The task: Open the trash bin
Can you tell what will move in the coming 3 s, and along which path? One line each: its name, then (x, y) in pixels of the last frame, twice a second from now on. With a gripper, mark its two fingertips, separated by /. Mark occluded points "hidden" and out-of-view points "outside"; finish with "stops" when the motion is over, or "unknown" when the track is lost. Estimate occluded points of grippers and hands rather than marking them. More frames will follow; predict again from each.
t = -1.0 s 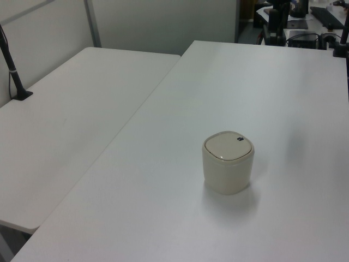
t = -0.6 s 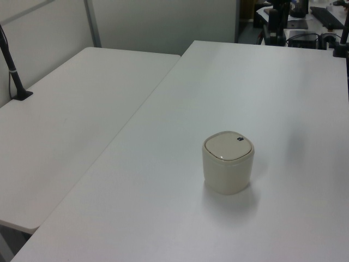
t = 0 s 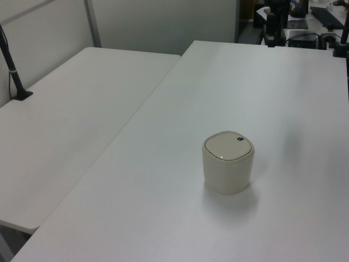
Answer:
gripper: (277, 38)/(272, 47) (261, 64)/(262, 67) (242, 103)/(242, 103) (239, 135)/(239, 135) (239, 141)/(239, 141) (241, 119)/(241, 119) (257, 59)/(255, 68)

